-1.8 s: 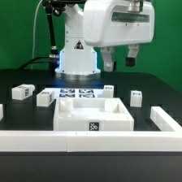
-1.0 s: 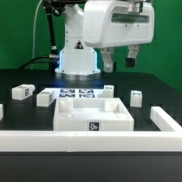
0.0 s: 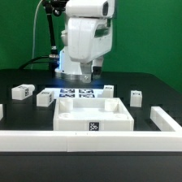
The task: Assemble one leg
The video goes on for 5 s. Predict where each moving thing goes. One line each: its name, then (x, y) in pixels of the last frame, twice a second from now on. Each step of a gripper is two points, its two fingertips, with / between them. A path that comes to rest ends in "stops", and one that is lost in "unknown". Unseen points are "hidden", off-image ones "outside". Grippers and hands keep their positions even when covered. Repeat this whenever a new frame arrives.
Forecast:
white square tabletop: (93, 115) (93, 115) (93, 115) (93, 115) (93, 115) (93, 115) (91, 115) (96, 115) (110, 117) (122, 119) (125, 120)
gripper: (88, 81)/(96, 75) (89, 82)/(94, 76) (104, 91)/(103, 85) (102, 93)/(101, 86) (92, 104)/(91, 97) (93, 109)/(92, 103) (92, 106)/(92, 105) (92, 106)/(92, 105) (107, 107)/(107, 107) (118, 111)/(118, 110) (121, 112)/(120, 111)

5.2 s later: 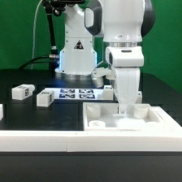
gripper: (121, 113)/(120, 110) (123, 116)/(118, 107) (128, 96)/(126, 90) (125, 95)/(128, 89) (121, 94)/(136, 90) (119, 95)/(141, 91) (120, 94)/(145, 93) (123, 94)/(148, 93) (126, 92)/(150, 92) (125, 93)/(149, 93) (122, 96)/(145, 98)

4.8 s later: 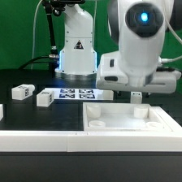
white table leg with tags: (136, 98) (136, 98) (136, 98) (136, 95) (139, 79) (143, 75) (146, 73) (149, 75) (150, 77) (152, 82) (154, 89)
gripper: (122, 95)/(145, 96) (123, 99)/(146, 100) (129, 99)/(140, 100) (130, 99)/(140, 100) (134, 77)/(145, 78) (135, 75)/(147, 75) (140, 71)/(152, 70) (143, 70)/(156, 68) (146, 70)/(159, 68) (146, 75)/(159, 74) (147, 78)/(160, 77)

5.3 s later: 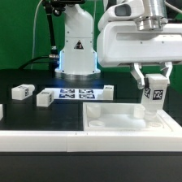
white table leg with tags: (154, 95) (160, 102) (159, 101) (158, 103) (158, 107) stops
gripper: (148, 87)/(161, 87) (153, 94)/(167, 93) (151, 92)/(165, 91) (151, 93)/(165, 93) (151, 99)/(164, 98) (146, 100)/(169, 99) (141, 100)/(170, 99) (143, 90)/(173, 89) (148, 96)/(178, 92) (144, 101)/(173, 96) (152, 100)/(165, 98)

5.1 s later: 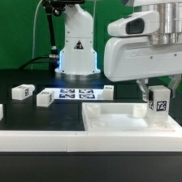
gripper: (152, 100)/(166, 98) (150, 100)/(166, 100) (154, 99)/(167, 101) (148, 99)/(172, 102) (143, 99)/(178, 101) (140, 102)/(174, 101) (142, 102)/(169, 100) (149, 102)/(165, 101) (153, 102)/(168, 103) (159, 101)/(170, 104) (144, 101)/(175, 105)

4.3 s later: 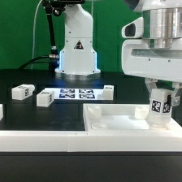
gripper: (158, 101)/(170, 104) (151, 100)/(174, 105) (140, 103)/(175, 105) (143, 101)/(176, 101) (151, 102)/(167, 102) (150, 102)/(166, 103) (155, 102)/(168, 105) (154, 101)/(168, 105) (144, 101)/(178, 105) (145, 102)/(180, 102) (150, 102)/(172, 102)

